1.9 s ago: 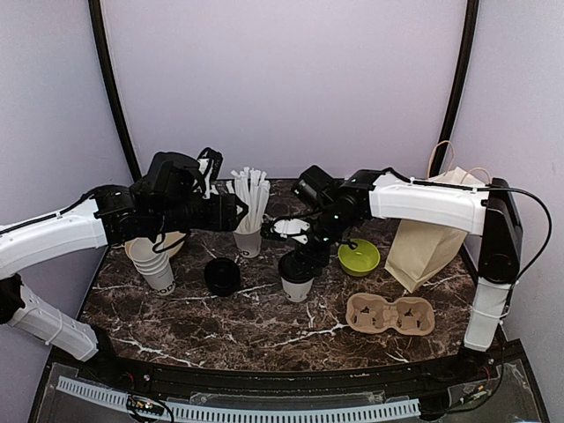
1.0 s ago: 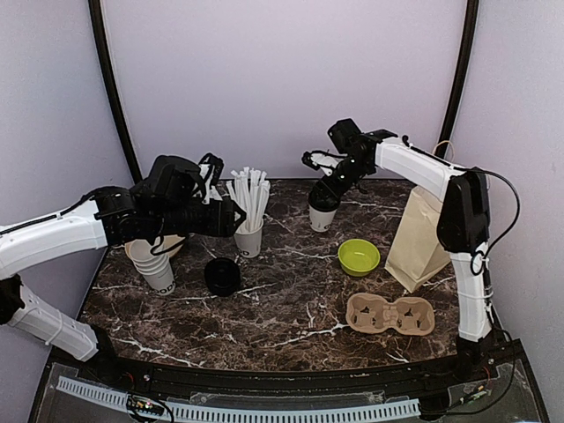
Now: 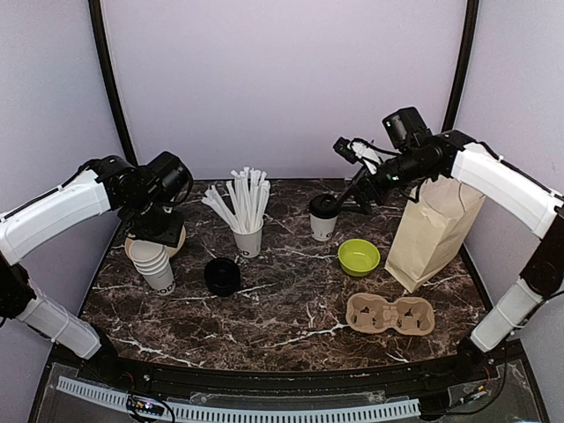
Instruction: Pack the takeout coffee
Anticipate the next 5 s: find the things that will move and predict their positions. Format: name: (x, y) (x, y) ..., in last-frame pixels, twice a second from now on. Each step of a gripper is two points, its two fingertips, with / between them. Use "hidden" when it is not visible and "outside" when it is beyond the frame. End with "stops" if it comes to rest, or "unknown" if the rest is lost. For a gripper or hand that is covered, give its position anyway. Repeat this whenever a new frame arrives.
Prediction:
white paper cup: (152, 261) (152, 261) (152, 261) (154, 264) (155, 260) (164, 256) (159, 253) (158, 251) (163, 239) (196, 219) (268, 278)
stack of white paper cups: (155, 269) (155, 269) (155, 269) (160, 272) (160, 269) (170, 265) (170, 270) (170, 271) (176, 268) stops
robot's left gripper: (158, 236)/(178, 240) (160, 244)/(171, 246) (160, 248)/(164, 249) (152, 245)/(153, 245) (162, 243)/(163, 244) (171, 239)/(172, 239) (164, 235)/(165, 235) (159, 230)/(160, 230) (172, 225)/(173, 225) (187, 193)/(188, 193) (285, 270)/(286, 271)
robot's right gripper: (337, 207)/(350, 187) (336, 233)/(340, 213) (333, 234)/(337, 214) (330, 235)/(332, 214) (327, 237)/(329, 216) (323, 240)/(325, 218) (322, 243)/(323, 221) (322, 244)/(323, 222) (322, 245)/(322, 223) (325, 243)/(325, 220) (345, 231)/(350, 214)

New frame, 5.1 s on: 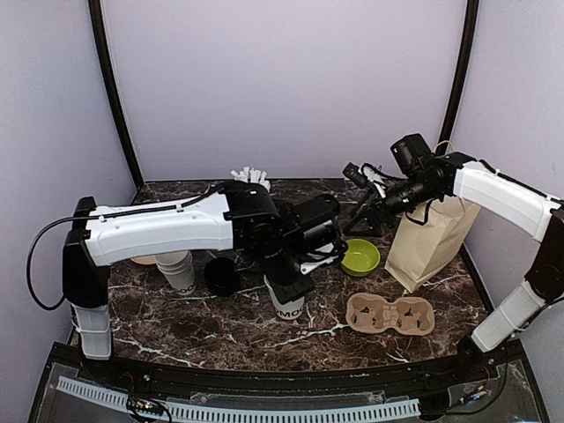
white paper cup: (285, 295) (290, 303) stops
black cup lid: (222, 271) (222, 271) (222, 271) (222, 271) (222, 271) (222, 271) (221, 271) (218, 268) (215, 264) (226, 245) (255, 199)
robot's left gripper: (295, 288)/(295, 289) (301, 301)/(301, 302) (299, 308)/(303, 322) (245, 246)/(259, 257) (226, 270)/(244, 279) (232, 274)/(246, 280) (233, 275)/(240, 278) (229, 278)/(232, 280) (225, 253)/(229, 254) (258, 238)/(261, 239) (277, 161)/(279, 162)
robot's right gripper: (346, 232)/(352, 216) (346, 228)/(353, 211) (346, 227)/(352, 211) (345, 227)/(352, 210) (346, 227)/(352, 211) (345, 228)/(351, 211) (345, 228)/(351, 212) (345, 229)/(350, 213) (344, 228)/(350, 213) (344, 224)/(350, 209) (342, 161)/(335, 161)

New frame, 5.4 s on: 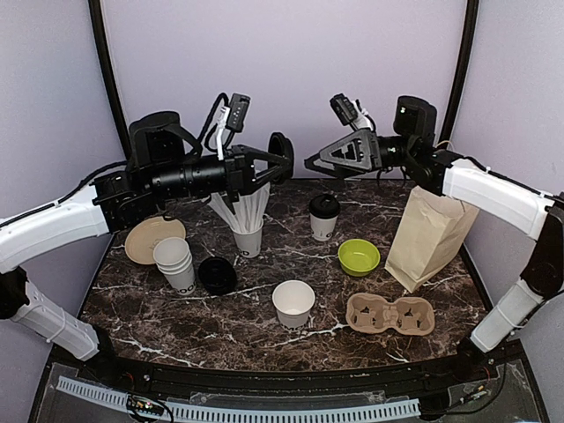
white paper cup: (293, 304) (293, 304) (293, 304) (293, 304) (293, 304) (293, 304) (293, 304) (294, 304) (308, 304) (303, 305) (303, 307)
black cup lid: (281, 159) (287, 160) (289, 163) (293, 166) (300, 172) (321, 191) (334, 213) (333, 228) (328, 243) (317, 267) (305, 286)
robot's left gripper: (287, 163)/(289, 165) (294, 170)/(295, 171) (295, 169)/(296, 170) (294, 169)/(295, 170) (287, 180)/(296, 188) (246, 261)/(259, 275) (261, 307)/(269, 330) (279, 306)/(286, 328) (293, 305)/(299, 329) (258, 294)/(269, 321) (238, 263)/(256, 287)
robot's right gripper: (321, 156)/(307, 165) (303, 161)/(290, 173) (300, 157)/(288, 169) (299, 158)/(287, 170) (296, 168)/(289, 176) (324, 194)/(329, 186) (337, 219)/(342, 204) (335, 235)/(339, 216) (334, 248)/(336, 226) (320, 276)/(319, 252) (310, 296)/(306, 269)

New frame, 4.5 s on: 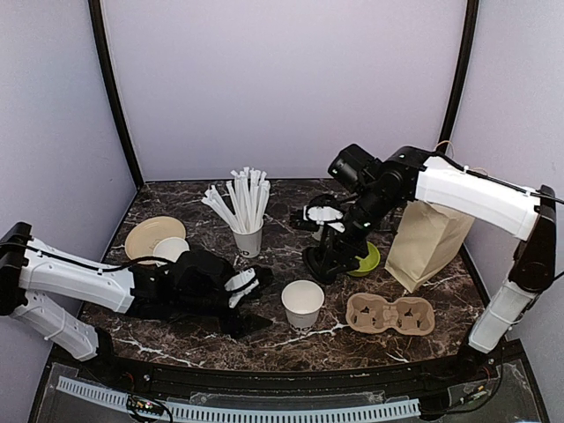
black cup lid: (318, 265) (305, 286) (307, 295) stops
robot's left gripper: (260, 295)/(270, 322) (240, 264)/(257, 288) (229, 261)/(247, 284) (229, 262)/(250, 284) (261, 261)/(281, 270) (269, 289)/(287, 289) (272, 295)/(289, 294) (272, 298)/(289, 297) (271, 297)/(287, 297) stops
robot's right gripper: (322, 275)/(322, 250) (310, 295)/(306, 269) (310, 306)/(305, 277) (309, 307)/(302, 273) (339, 272)/(341, 250) (331, 277)/(334, 265) (329, 275)/(332, 264) (322, 288)/(324, 276) (324, 286)/(326, 271) (334, 291)/(337, 276) (327, 294)/(329, 283)

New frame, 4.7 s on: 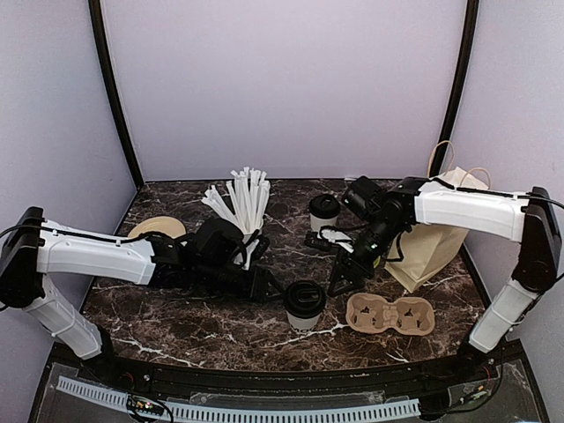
robot's left gripper: (271, 296)/(284, 295) (272, 298)/(285, 296) (274, 298)/(285, 297) (272, 292)/(285, 292) (275, 277)/(291, 279) (280, 265)/(298, 278) (285, 265)/(302, 277) (275, 274)/(291, 283) (278, 269)/(296, 279) (287, 271)/(300, 278) (282, 274)/(295, 280)
robot's right gripper: (330, 294)/(333, 281) (325, 296)/(327, 286) (324, 300)/(329, 293) (324, 296)/(327, 287) (325, 292)/(329, 281) (333, 274)/(338, 259) (330, 289)/(333, 278) (319, 277)/(324, 267) (335, 294)/(337, 277) (326, 296)/(328, 282) (324, 277)/(329, 266)

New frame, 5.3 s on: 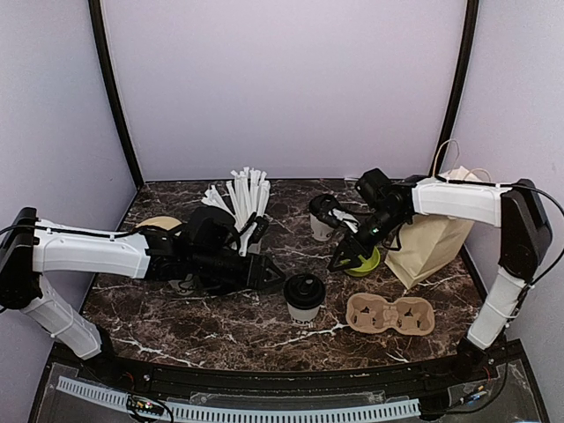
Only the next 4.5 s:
robot's left gripper: (271, 277)/(285, 279) (272, 286)/(285, 284) (274, 290)/(286, 288) (271, 288)/(283, 287) (274, 292)/(286, 290) (274, 296)/(285, 294) (270, 287)/(284, 288) (259, 248)/(278, 254) (222, 209)/(251, 211) (219, 213)/(247, 215)
robot's right gripper: (330, 269)/(337, 259) (326, 280)/(330, 271) (324, 288)/(329, 279) (324, 288)/(329, 280) (324, 288)/(329, 280) (324, 289)/(331, 283) (322, 282)/(329, 272) (325, 271)/(327, 249) (313, 296)/(305, 259) (308, 309)/(300, 275)

